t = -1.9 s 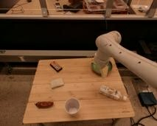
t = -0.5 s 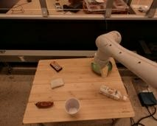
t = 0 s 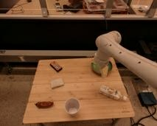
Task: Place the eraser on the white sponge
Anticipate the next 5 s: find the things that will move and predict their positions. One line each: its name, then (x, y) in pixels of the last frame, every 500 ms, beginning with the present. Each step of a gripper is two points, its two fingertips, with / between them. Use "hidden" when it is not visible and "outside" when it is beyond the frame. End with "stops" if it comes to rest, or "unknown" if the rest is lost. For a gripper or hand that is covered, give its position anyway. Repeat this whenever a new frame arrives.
robot's right gripper: (102, 76)/(91, 63) (102, 76)/(91, 63) (98, 73)/(88, 60) (85, 65)/(80, 51) (79, 60)/(80, 46) (78, 60)/(80, 46) (69, 62)/(70, 48) (60, 65)/(62, 51) (58, 64)/(62, 51) (57, 64)/(62, 51) (55, 66)/(59, 54)

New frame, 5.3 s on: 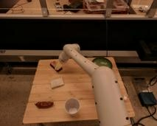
black eraser with printed label: (56, 67) (56, 67) (55, 66) (56, 67) (61, 70) (66, 73) (68, 74) (64, 75) (59, 76) (56, 78) (56, 80)
robot's right gripper: (56, 67)/(60, 56) (55, 69)/(59, 59) (57, 69)/(59, 62) (57, 65)/(57, 64) (55, 63)/(55, 62) (70, 71)/(70, 70) (72, 71)/(72, 71) (68, 72)/(68, 72) (63, 73)/(63, 73) (59, 75)/(59, 74) (60, 77)/(60, 76)

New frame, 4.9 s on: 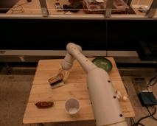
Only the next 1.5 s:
robot's right gripper: (60, 77)/(60, 76) (61, 78)/(59, 76) (64, 81)/(56, 74) (66, 81)/(56, 73)

